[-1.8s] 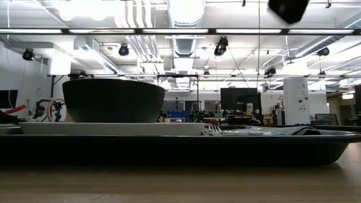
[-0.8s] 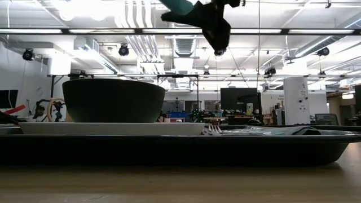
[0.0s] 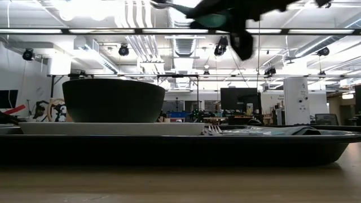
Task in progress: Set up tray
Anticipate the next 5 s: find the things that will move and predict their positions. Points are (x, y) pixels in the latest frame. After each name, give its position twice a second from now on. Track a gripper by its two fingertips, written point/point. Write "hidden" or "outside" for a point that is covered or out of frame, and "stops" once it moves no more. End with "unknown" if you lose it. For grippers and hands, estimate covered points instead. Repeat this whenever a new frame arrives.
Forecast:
spoon with teal handle: (192, 13) (234, 42) (253, 77) (260, 104) (269, 114) (273, 119) (273, 123) (273, 126) (273, 130) stops
robot's right gripper: (184, 20)/(185, 23) (232, 36)/(233, 39) (243, 88)/(245, 91) (251, 112)/(253, 116) (269, 126)/(272, 129) (261, 114)/(275, 130) (262, 97)/(281, 118) (269, 81)/(288, 102) (303, 94)/(322, 110) (338, 4)/(340, 15) outside/(339, 5)

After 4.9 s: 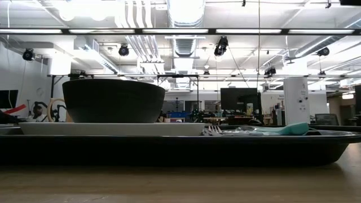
robot's left gripper: outside outside outside (102, 2)/outside (82, 13)/outside (75, 15)/outside (73, 23)/outside (73, 24)/outside (73, 25)/outside (75, 38)/(44, 16) (79, 56)/(53, 40)
robot's right gripper: outside outside outside outside outside outside outside outside outside (319, 45)/(316, 48) (311, 67)/(309, 69)

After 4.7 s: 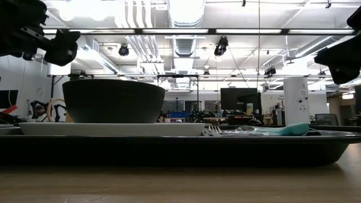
spoon with teal handle: (273, 130) (273, 130) (266, 130) stops
black tray: (174, 147) (174, 147) (168, 146) stops
patterned cloth napkin: (265, 133) (265, 133) (257, 133) (254, 133) stops
tan mug: (80, 112) (80, 112) hidden hidden hidden hidden (92, 113) stops
robot's left gripper: (78, 40)/(49, 21) (85, 70)/(67, 57) (84, 101)/(72, 94) (87, 119)/(86, 117) (97, 104)/(96, 96) (107, 66)/(105, 56) (102, 42)/(97, 27) (93, 58)/(87, 41) (94, 34)/(87, 18) (90, 48)/(94, 36) (79, 63)/(88, 53)
robot's right gripper: (318, 55)/(315, 58) (307, 71)/(306, 73) (308, 90)/(307, 91) (310, 113)/(310, 114) (306, 91)/(306, 92) (301, 19)/(300, 21) outside outside outside outside outside

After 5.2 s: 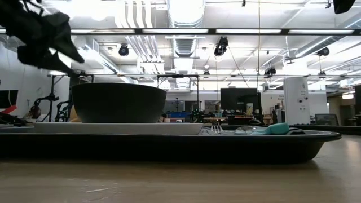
tan mug: (92, 113) (93, 113) (94, 113) (90, 105) (86, 97) (85, 103) (85, 110) stops
robot's left gripper: (76, 74)/(85, 66) (77, 102)/(87, 93) (86, 98)/(88, 95) (91, 90)/(91, 90) (90, 76)/(90, 76) (91, 89)/(91, 89) (94, 90)/(94, 91) (97, 66)/(97, 65) (102, 29)/(98, 26) (92, 49)/(87, 46) (87, 55)/(82, 52)

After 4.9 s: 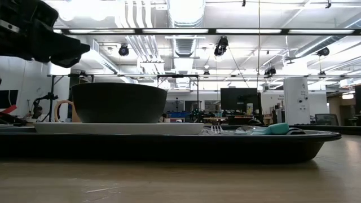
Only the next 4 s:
robot's left gripper: (88, 53)/(83, 50) (85, 46)/(79, 42) (82, 50)/(75, 46) (81, 53)/(75, 49) (81, 53)/(75, 49) (82, 55)/(75, 51) stops

